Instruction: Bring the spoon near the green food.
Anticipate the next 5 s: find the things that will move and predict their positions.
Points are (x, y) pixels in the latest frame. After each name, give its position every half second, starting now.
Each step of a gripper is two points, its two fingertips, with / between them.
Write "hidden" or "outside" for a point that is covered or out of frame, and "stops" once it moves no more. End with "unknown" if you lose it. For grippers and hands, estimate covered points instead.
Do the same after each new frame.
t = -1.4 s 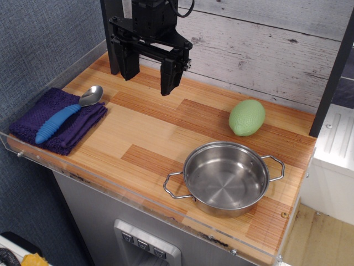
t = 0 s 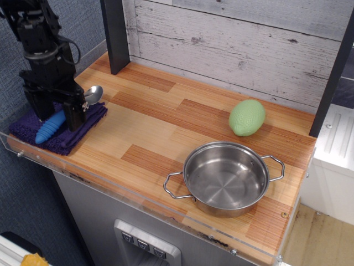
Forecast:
blue-handled metal spoon: (68, 114) (68, 114) (69, 114) (91, 115) (129, 115) (164, 114) (188, 106) stops
black robot gripper: (46, 119)/(76, 129) (48, 121)/(72, 130) (49, 123)/(68, 130) (73, 124)/(89, 131) (111, 124)/(128, 131) (146, 123)/(163, 130) (173, 113)/(189, 120) (169, 117)/(195, 127) (145, 98)/(179, 108) (102, 87)/(136, 101) (90, 90)/(124, 106)

